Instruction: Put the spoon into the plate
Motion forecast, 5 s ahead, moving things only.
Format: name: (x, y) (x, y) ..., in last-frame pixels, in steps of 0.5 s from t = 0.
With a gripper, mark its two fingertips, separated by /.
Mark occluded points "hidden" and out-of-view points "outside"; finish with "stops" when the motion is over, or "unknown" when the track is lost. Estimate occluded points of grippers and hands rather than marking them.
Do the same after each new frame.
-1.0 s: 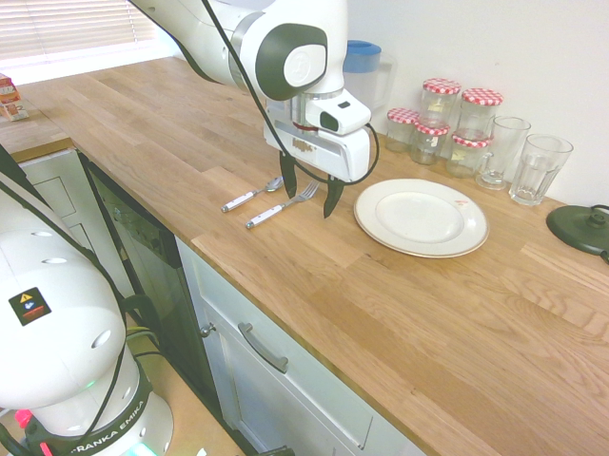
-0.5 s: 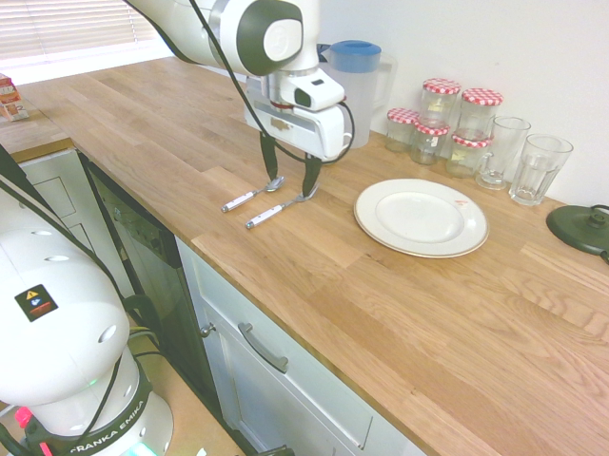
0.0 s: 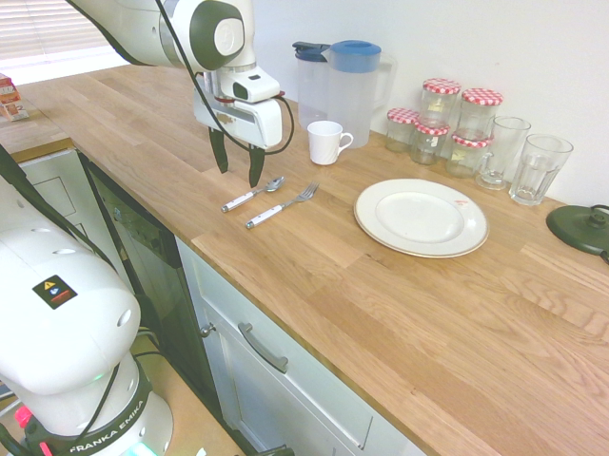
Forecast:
white-handled spoon: (253, 194) (253, 194) (253, 194) (253, 194) (251, 192) (254, 190) (303, 166) (380, 180) (414, 194) (424, 200) (434, 205)
robot gripper: (224, 173)/(253, 187) (217, 194)/(244, 210) (220, 197)/(245, 213) (224, 198)/(242, 209) (228, 199)/(238, 206) (234, 199)/(240, 204) (283, 174)/(289, 179) (361, 188)/(368, 193) (395, 202)/(402, 208) (405, 208)/(412, 213) (415, 214)/(422, 219)

